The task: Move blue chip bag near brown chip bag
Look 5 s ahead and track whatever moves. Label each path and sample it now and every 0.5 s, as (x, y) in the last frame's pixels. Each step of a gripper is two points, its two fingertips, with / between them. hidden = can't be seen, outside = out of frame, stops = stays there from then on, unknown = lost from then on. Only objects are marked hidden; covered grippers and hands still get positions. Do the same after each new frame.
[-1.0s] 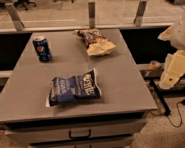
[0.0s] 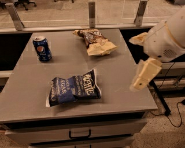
blue chip bag: (74, 89) (74, 89) (74, 89) (74, 89) (74, 89) (79, 82) (83, 76) (89, 67) (100, 55) (105, 56) (107, 56)
robot gripper: (133, 88)/(130, 41) (109, 92)/(106, 43) (110, 92)/(106, 42) (92, 94)/(91, 47) (77, 99)/(81, 53) (79, 89)/(83, 57) (81, 79)/(85, 61) (86, 68)/(90, 60) (97, 56)/(101, 49) (103, 58)/(106, 50) (106, 58)/(109, 51)

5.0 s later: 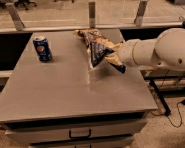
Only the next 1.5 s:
robot gripper: (106, 58)/(109, 51) (101, 63)/(110, 49) (103, 70)/(120, 40) (114, 70)/(144, 34)

